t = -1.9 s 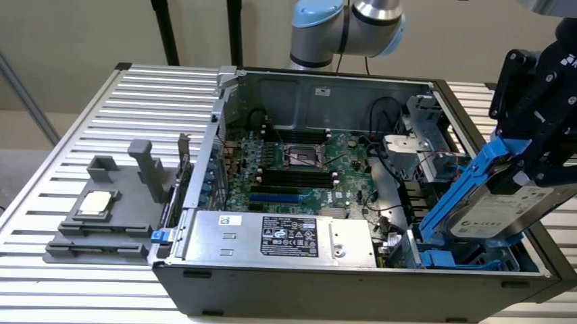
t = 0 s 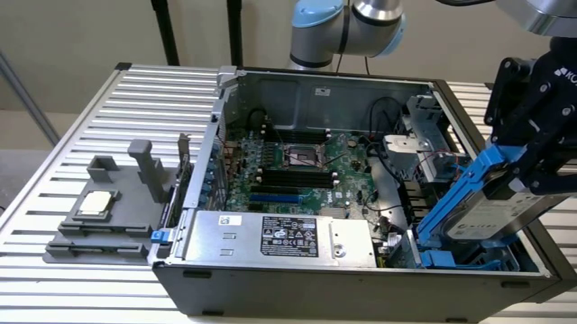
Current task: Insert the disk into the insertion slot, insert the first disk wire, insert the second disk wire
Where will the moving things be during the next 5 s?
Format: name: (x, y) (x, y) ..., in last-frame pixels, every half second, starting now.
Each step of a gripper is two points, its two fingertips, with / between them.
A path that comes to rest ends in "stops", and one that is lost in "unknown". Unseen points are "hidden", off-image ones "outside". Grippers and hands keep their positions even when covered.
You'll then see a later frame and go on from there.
hard disk in blue caddy: (492, 200) (491, 201) (489, 202) (488, 203) (486, 204) (484, 205) (481, 207) (480, 209) (478, 210) (457, 236) (444, 251)
gripper: (484, 175)/(496, 194) (484, 176)/(495, 195) (482, 177)/(493, 196) (482, 178)/(493, 197) (481, 179)/(492, 198) (479, 181)/(490, 200) (477, 182)/(487, 201) (474, 182)/(484, 202) (472, 182)/(481, 201) (470, 180)/(480, 202) (469, 178)/(481, 203)

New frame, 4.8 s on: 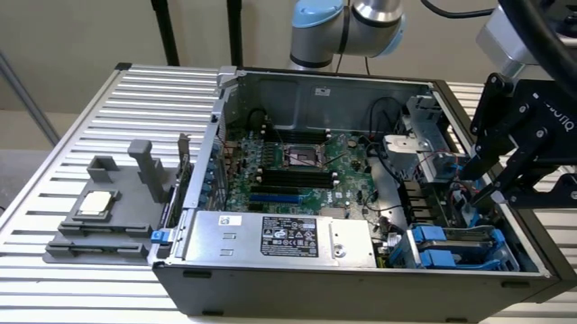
gripper: (469, 178)/(481, 203) (472, 178)/(484, 203) (477, 179)/(488, 202) (486, 188)/(489, 195) (498, 191)/(501, 197) (504, 193)/(507, 199) (502, 191)/(505, 197) (494, 189)/(497, 195) (493, 193)/(496, 199) (489, 198)/(492, 203) (486, 201)/(488, 207)

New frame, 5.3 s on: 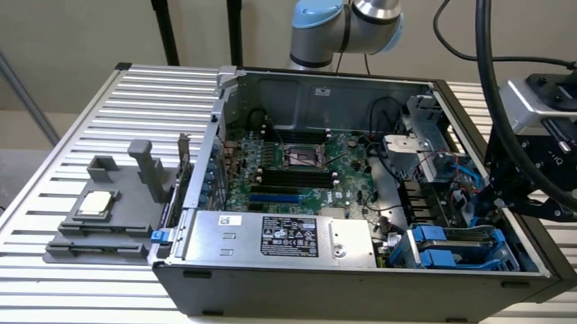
gripper: (483, 202)/(485, 207) (477, 200)/(481, 208) (469, 194)/(479, 214) (466, 196)/(476, 216) (471, 207)/(481, 228) (476, 218)/(487, 240) (485, 222)/(496, 245) (490, 222)/(502, 245) (493, 221)/(504, 244) (491, 218)/(501, 241) (488, 218)/(499, 241)

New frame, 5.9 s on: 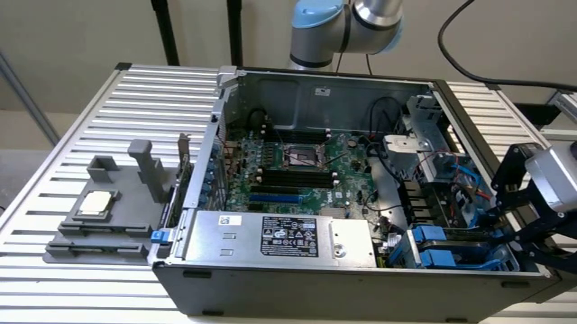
gripper: (487, 219)/(498, 242) (487, 218)/(499, 240) (487, 216)/(499, 239) (486, 216)/(499, 238) (488, 220)/(496, 235) (487, 221)/(496, 235) (490, 225)/(493, 230) (487, 225)/(490, 230) (476, 224)/(479, 229) (468, 223)/(471, 228) (469, 223)/(472, 228)

